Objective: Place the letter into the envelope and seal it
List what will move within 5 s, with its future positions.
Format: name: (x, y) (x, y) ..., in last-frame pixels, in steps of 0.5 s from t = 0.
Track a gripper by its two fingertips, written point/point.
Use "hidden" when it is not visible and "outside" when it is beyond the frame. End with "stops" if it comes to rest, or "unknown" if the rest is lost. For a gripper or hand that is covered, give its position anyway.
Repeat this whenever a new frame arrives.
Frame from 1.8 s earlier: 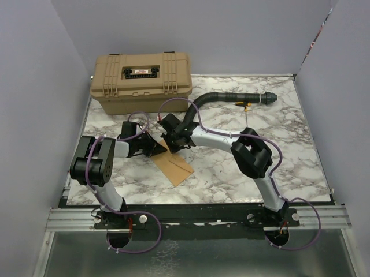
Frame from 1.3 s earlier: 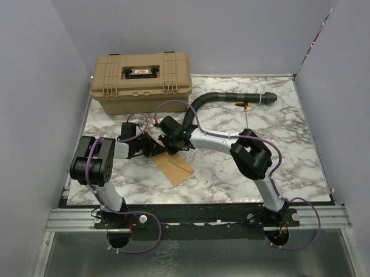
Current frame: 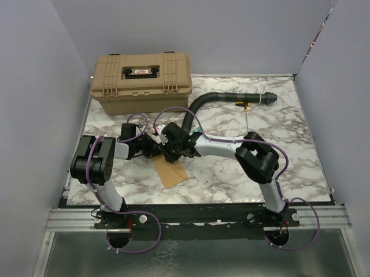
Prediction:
robot's left gripper: (167, 151)/(167, 151) (166, 151)/(166, 151) (166, 151)/(166, 151) (166, 151)/(166, 151) (162, 141)/(162, 141) (162, 145)/(162, 145) stops
robot's right gripper: (166, 161)/(170, 157) (168, 164)/(172, 160) (173, 166)/(173, 165) (179, 171)/(180, 170) (179, 164)/(180, 163) (166, 155)/(168, 154) (164, 153)/(165, 153) (166, 156)/(166, 156) (166, 162)/(166, 162) (169, 166)/(169, 166) (176, 171)/(176, 171)

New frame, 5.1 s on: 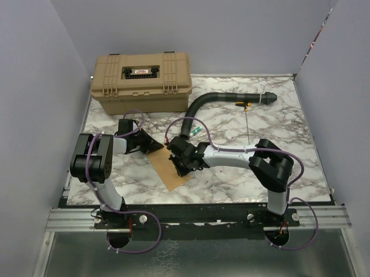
robot's left gripper: (163, 146)/(163, 146) (163, 143)/(164, 142) (154, 128)/(164, 120) (148, 126)/(159, 119) (147, 131)/(159, 124) (147, 131)/(159, 124) (147, 131)/(159, 125) (150, 135)/(162, 128) (178, 137)/(190, 134) (188, 131)/(193, 130) (193, 132)/(193, 132)
robot's right gripper: (180, 174)/(180, 174) (190, 157)/(192, 156) (199, 125)/(207, 127) (197, 121)/(205, 123) (198, 125)/(205, 127) (200, 129)/(203, 130) (198, 130)/(205, 133) (200, 135)/(202, 135) (196, 126)/(198, 127) (190, 124)/(192, 124) (188, 121)/(196, 123)

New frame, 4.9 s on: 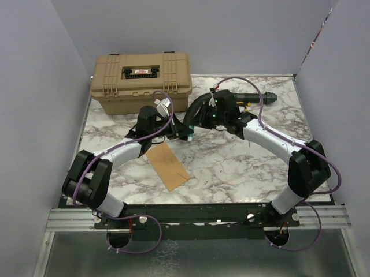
green and white glue stick: (191, 132) (194, 131) (194, 133) (191, 131) (189, 128) (188, 126) (190, 123) (190, 123) (191, 124) (186, 111) (183, 110)
robot's left gripper: (193, 131)/(193, 131) (195, 132)/(195, 132) (196, 135)/(196, 135) (194, 131)/(194, 131) (191, 125)/(191, 125) (190, 123)/(190, 123) (188, 124)/(192, 125) (190, 125)/(193, 126) (194, 129)/(194, 129) (189, 116)/(190, 117) (186, 113)/(187, 114)
robot's right gripper: (190, 123)/(192, 124) (196, 118)/(205, 117) (195, 130)/(196, 129) (193, 125)/(193, 125) (193, 119)/(193, 119) (191, 118)/(192, 118) (191, 116)/(192, 117) (191, 118)/(192, 118) (191, 119)/(191, 118) (181, 100)/(189, 100) (181, 103)/(182, 103)

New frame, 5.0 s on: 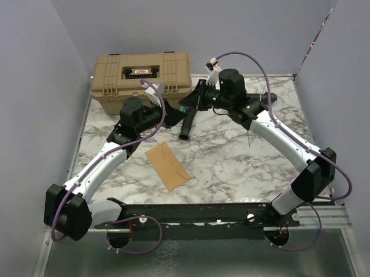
green and white glue stick: (183, 110) (190, 119) (189, 107) hidden (187, 108) (186, 110) (186, 110) (185, 107) stops
robot's left gripper: (186, 113)/(187, 114) (195, 122)/(195, 123) (193, 108)/(194, 109) (191, 107)/(192, 108) (190, 110)/(191, 111) (190, 114)/(190, 114) (192, 115)/(192, 116) (192, 119)/(192, 119) (186, 107)/(187, 107) (186, 107)/(187, 108) (187, 111)/(187, 111)
robot's right gripper: (181, 103)/(182, 103) (189, 113)/(189, 113) (181, 98)/(186, 94) (180, 100)/(183, 100) (180, 98)/(187, 98) (177, 101)/(182, 101) (180, 104)/(181, 103) (180, 103)/(181, 96) (177, 98)/(184, 97) (177, 98)/(184, 98) (181, 98)/(181, 98)

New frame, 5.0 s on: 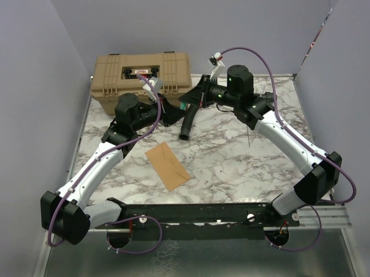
green and white glue stick: (183, 107) (186, 120) (184, 110) hidden (182, 109) (185, 121) (185, 117) (184, 115) (184, 113) (183, 118) (177, 108)
robot's left gripper: (187, 111)/(187, 112) (190, 127)/(190, 127) (188, 112)/(188, 112) (185, 110)/(185, 110) (185, 111)/(186, 112) (190, 126)/(190, 127) (189, 121)/(190, 122) (189, 118)/(189, 118) (188, 117)/(189, 117) (185, 112)/(187, 113) (181, 107)/(182, 107)
robot's right gripper: (181, 99)/(181, 99) (184, 116)/(183, 115) (172, 96)/(179, 93) (174, 100)/(180, 99) (177, 100)/(177, 100) (180, 117)/(179, 116) (174, 108)/(177, 102) (177, 105)/(181, 101) (179, 104)/(179, 104) (176, 106)/(177, 106) (177, 104)/(185, 100)

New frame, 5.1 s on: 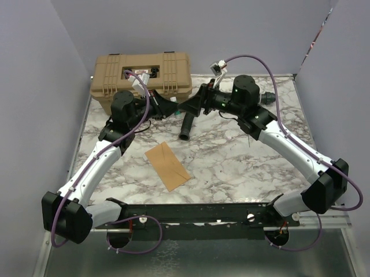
green and white glue stick: (176, 106) (172, 101) (170, 100) (174, 113) (179, 122) (178, 122) (173, 119) (149, 126) (148, 126) hidden (153, 126)
robot's left gripper: (179, 104)/(180, 104) (174, 98)/(175, 97) (172, 98)/(173, 97) (173, 114)/(179, 107) (178, 120)/(180, 117) (181, 124)/(182, 123) (172, 118)/(173, 117) (148, 124)/(150, 124) (147, 126)/(149, 125) (148, 127)/(150, 127) (163, 116)/(164, 116)
robot's right gripper: (178, 105)/(186, 101) (171, 113)/(180, 106) (171, 107)/(171, 106) (178, 118)/(179, 117) (183, 127)/(183, 125) (183, 130)/(183, 128) (184, 132)/(187, 121) (221, 124)/(232, 124) (225, 138)/(233, 139) (230, 138)/(230, 138) (212, 114)/(212, 114)

